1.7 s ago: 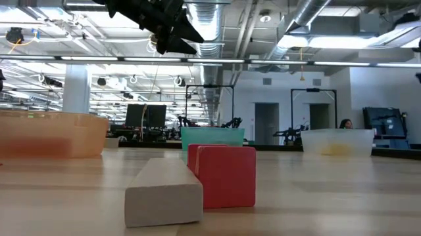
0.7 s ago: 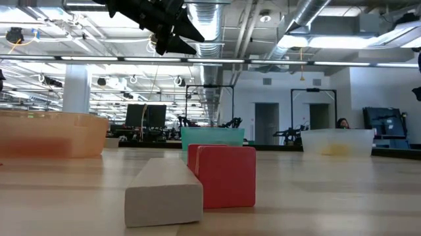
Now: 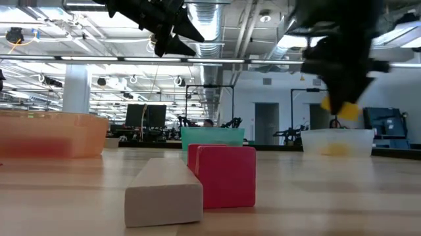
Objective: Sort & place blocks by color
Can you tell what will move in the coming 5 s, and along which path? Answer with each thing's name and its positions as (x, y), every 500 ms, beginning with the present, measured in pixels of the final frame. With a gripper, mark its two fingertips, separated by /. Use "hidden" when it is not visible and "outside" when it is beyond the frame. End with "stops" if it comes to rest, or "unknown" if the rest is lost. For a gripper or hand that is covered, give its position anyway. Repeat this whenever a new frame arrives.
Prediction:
yellow block: (340, 108) (334, 126) (329, 144) (332, 149) stops
flat red block: hidden hidden hidden hidden hidden hidden hidden hidden (243, 103) (163, 94) (104, 96)
robot's left gripper: (195, 54)/(203, 42) (191, 61)/(200, 47) (187, 64)/(198, 51) (187, 64)/(197, 52) (188, 64)/(195, 54) (190, 61)/(197, 50) (189, 62)/(197, 51) (182, 68)/(189, 60) (160, 69)/(168, 61) (148, 75)/(157, 67) (142, 78)/(150, 71)
robot's right gripper: (341, 113)/(349, 111) (317, 117)/(323, 115) (317, 138)/(331, 136) (324, 113)/(340, 113) outside outside outside (365, 110)/(368, 114) (235, 94)/(235, 97) (153, 98)/(152, 101) (94, 65)/(95, 67)

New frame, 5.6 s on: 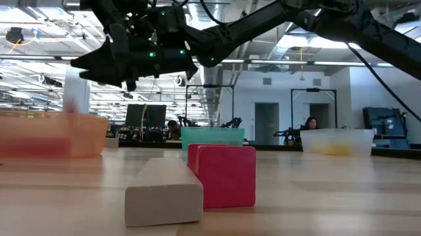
flat red block: (71, 118) (48, 139) (34, 152) stops
long beige block: (164, 192) (164, 192) (164, 192) (164, 192) (164, 192) (164, 192) (164, 192) (167, 179) (185, 129) (198, 136) (211, 142)
red arch block: (222, 176) (222, 176) (222, 176) (222, 176) (222, 176) (222, 176) (222, 176) (235, 175) (288, 170) stops
robot's left gripper: (146, 76)/(152, 68) (151, 73)/(157, 63) (151, 67)/(146, 49) (111, 44)/(75, 12) (146, 72)/(70, 45) (194, 120)/(119, 123) (204, 170)/(134, 179) (179, 178)/(137, 179) (169, 99)/(156, 97) (196, 97)/(197, 98) (203, 114)/(203, 117)
robot's right gripper: (76, 62)/(85, 73) (146, 59)/(150, 81) (263, 39)/(256, 70) (328, 59)/(315, 86) outside/(390, 93) outside outside/(416, 78) outside/(407, 79) outside/(401, 83) outside/(388, 83) (393, 53)/(377, 82)

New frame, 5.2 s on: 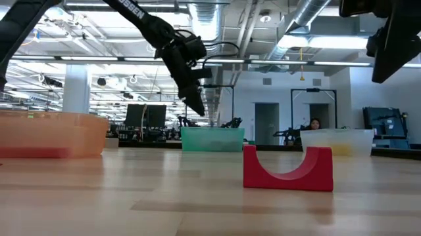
small beige block: (111, 143) (111, 143) (111, 143) (111, 143) (111, 143) (130, 135) (164, 122) (197, 109) (200, 128) (203, 146) (203, 146)
robot's left gripper: (203, 111)/(202, 115) (134, 106)/(150, 107) (106, 122)/(127, 125) (101, 137)/(123, 138) (101, 146)/(123, 146) (113, 144)/(120, 143) (152, 109)/(157, 107) (197, 113)/(202, 110) (192, 122)/(205, 118) (181, 85)/(189, 79) (98, 59)/(75, 32)
robot's right gripper: (391, 53)/(378, 82) (405, 50)/(393, 81) (403, 55)/(391, 82) (399, 60)/(389, 83) (405, 61)/(394, 85) (405, 61)/(394, 84) (384, 67)/(371, 84) (361, 56)/(355, 79) (350, 42)/(349, 72) (350, 42)/(349, 72) (328, 51)/(326, 72)

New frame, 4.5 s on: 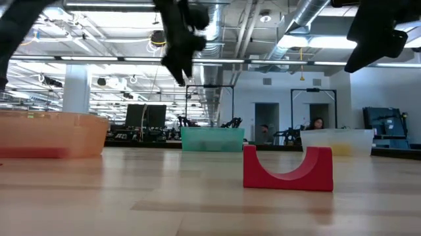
red wedge block: hidden hidden hidden hidden hidden (69, 68) (61, 105) hidden hidden hidden hidden
robot's left gripper: (181, 85)/(189, 79) (98, 59)/(75, 32) outside outside outside (75, 62)/(78, 60) (51, 112)/(50, 112) (67, 122)/(51, 122) (147, 61)/(140, 39) (244, 52)/(244, 15) (267, 154)/(284, 169)
robot's right gripper: (350, 42)/(349, 72) (328, 51)/(326, 72) (316, 52)/(311, 73) (319, 50)/(314, 74) (325, 49)/(317, 73) (317, 38)/(310, 66) (306, 31)/(301, 60) (301, 26)/(297, 57) (340, 18)/(324, 58) outside/(388, 61) outside

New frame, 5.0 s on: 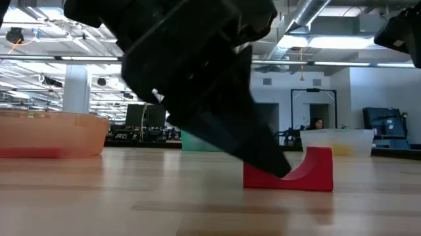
red arch block: (288, 170) (289, 170) (237, 96) (128, 65) (56, 110) (53, 140) (62, 146) stops
robot's left gripper: (267, 154)/(284, 169) (262, 174)/(271, 190) (249, 112)/(253, 110) (107, 53)/(103, 52) (52, 113)/(48, 111) (40, 120)/(28, 119) (136, 19)/(137, 8) (123, 0)/outside (108, 22)/(108, 22) (106, 42)/(106, 42) (113, 48)/(113, 48)
robot's right gripper: outside outside outside/(419, 63) (370, 14)/(348, 54) outside/(288, 36) outside/(281, 36) outside/(285, 16) outside (328, 5)/(326, 10) (330, 36)/(330, 36) (333, 54)/(333, 54)

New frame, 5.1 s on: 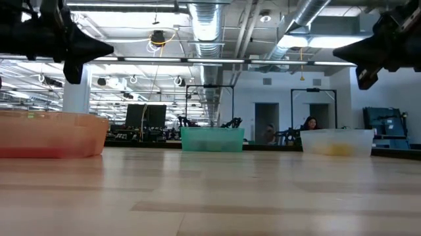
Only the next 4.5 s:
robot's right gripper: (334, 54)/(334, 54) (341, 54)/(341, 54) (337, 62)/(336, 62) stops

